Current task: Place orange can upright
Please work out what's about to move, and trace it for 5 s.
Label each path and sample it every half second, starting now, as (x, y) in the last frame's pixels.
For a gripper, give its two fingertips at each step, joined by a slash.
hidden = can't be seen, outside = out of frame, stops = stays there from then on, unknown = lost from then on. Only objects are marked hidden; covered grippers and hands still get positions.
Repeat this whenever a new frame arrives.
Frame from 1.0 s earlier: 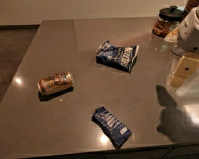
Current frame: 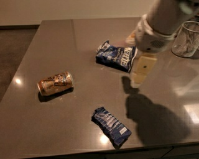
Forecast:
orange can: (56, 83) (56, 83) (56, 83) (56, 83) (56, 83) (56, 83) (56, 83) (56, 84) (56, 84) (57, 79) (60, 73)
robot gripper: (135, 85)/(127, 41) (117, 90)/(111, 45) (100, 94)/(95, 49) (85, 99)/(81, 53) (75, 103)/(70, 57) (70, 104)/(63, 59) (63, 107)/(56, 61) (58, 106)/(51, 66) (51, 100)/(49, 77) (52, 93)/(51, 71) (52, 84)/(53, 64)

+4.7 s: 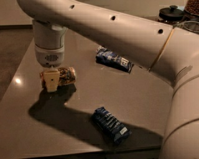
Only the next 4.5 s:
orange can: (58, 77) (61, 71) (63, 66) (68, 64) (72, 63) (77, 64) (82, 64) (85, 64) (88, 64) (90, 65)
robot gripper: (52, 90)/(51, 69) (52, 82)/(53, 62) (53, 73)/(56, 55) (56, 69)/(60, 53) (60, 66)/(65, 51) (66, 64)/(71, 50) (71, 64)/(77, 51) (75, 64)/(81, 51) (77, 70)/(88, 49) (78, 75)/(94, 47)

